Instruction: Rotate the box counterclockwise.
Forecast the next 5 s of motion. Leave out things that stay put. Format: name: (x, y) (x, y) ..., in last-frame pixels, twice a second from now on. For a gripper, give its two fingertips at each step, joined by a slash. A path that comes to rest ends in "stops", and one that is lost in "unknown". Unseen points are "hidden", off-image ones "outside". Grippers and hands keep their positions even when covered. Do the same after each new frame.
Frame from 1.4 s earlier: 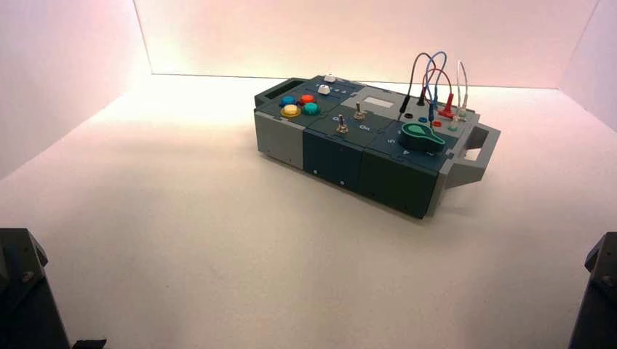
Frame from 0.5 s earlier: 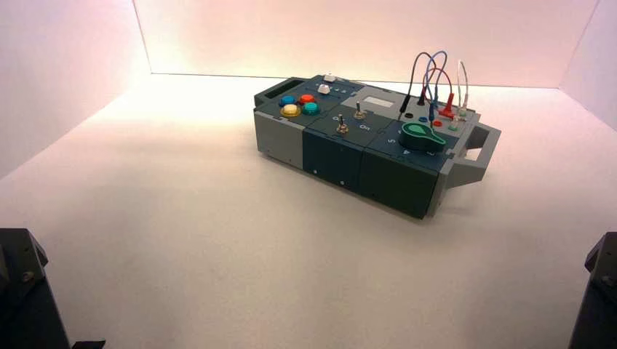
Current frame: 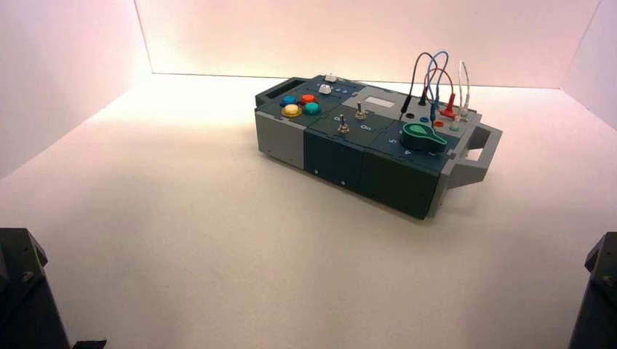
robot's left gripper: outside outside outside (272, 17)/(272, 17) (291, 38)/(291, 38) (295, 50)/(295, 50) (302, 58)/(302, 58) (304, 68)/(304, 68) (303, 76)/(303, 76) (302, 78)/(302, 78) (293, 81)/(293, 81)
robot's right gripper: outside outside (593, 18)/(594, 19) (594, 87)/(595, 87) (586, 105)/(587, 105) (551, 131)/(552, 131) (526, 154)/(527, 154) (494, 176)/(494, 176) (494, 193)/(495, 194) (491, 185)/(492, 185) (487, 175)/(487, 175)

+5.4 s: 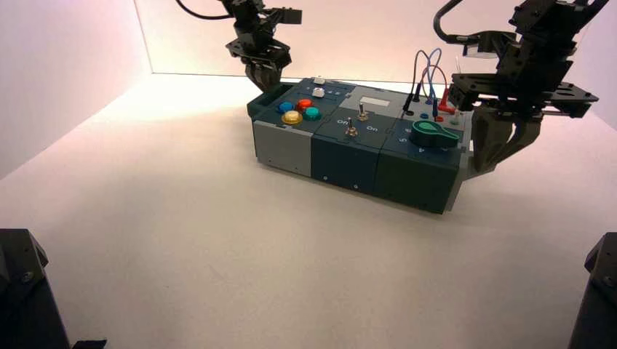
dark control box with buttons and wires: (367, 142) (366, 140) (366, 140) (366, 139) (360, 138) (347, 135) (335, 134) (325, 134) (318, 135) (313, 136) (311, 137)
robot's left gripper: (273, 93)/(273, 93) (267, 95)/(267, 95) (281, 60)/(281, 60) (297, 75)/(297, 75) (288, 85)/(288, 85) (267, 87)/(267, 87) (246, 91)/(246, 91) (230, 100)/(230, 100) (217, 111)/(217, 111) (205, 120)/(205, 120) (210, 124)/(210, 124)
robot's right gripper: (485, 168)/(486, 168) (481, 164)/(482, 164) (481, 163)/(481, 163) (480, 165)/(481, 165) (477, 157)/(477, 157) (464, 146)/(465, 146) (452, 138)/(452, 138) (440, 128)/(440, 128) (424, 115)/(424, 115) (410, 105)/(410, 105) (403, 98)/(403, 98)

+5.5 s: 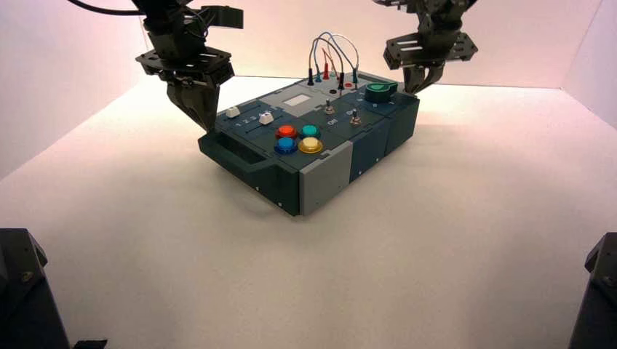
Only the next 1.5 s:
robot's left gripper: (215, 127)/(215, 127) (228, 92)/(229, 92) (227, 80)/(227, 80) (231, 64)/(231, 64)
robot's right gripper: (406, 95)/(406, 95) (415, 85)/(416, 85) (413, 67)/(414, 67) (419, 61)/(420, 61)

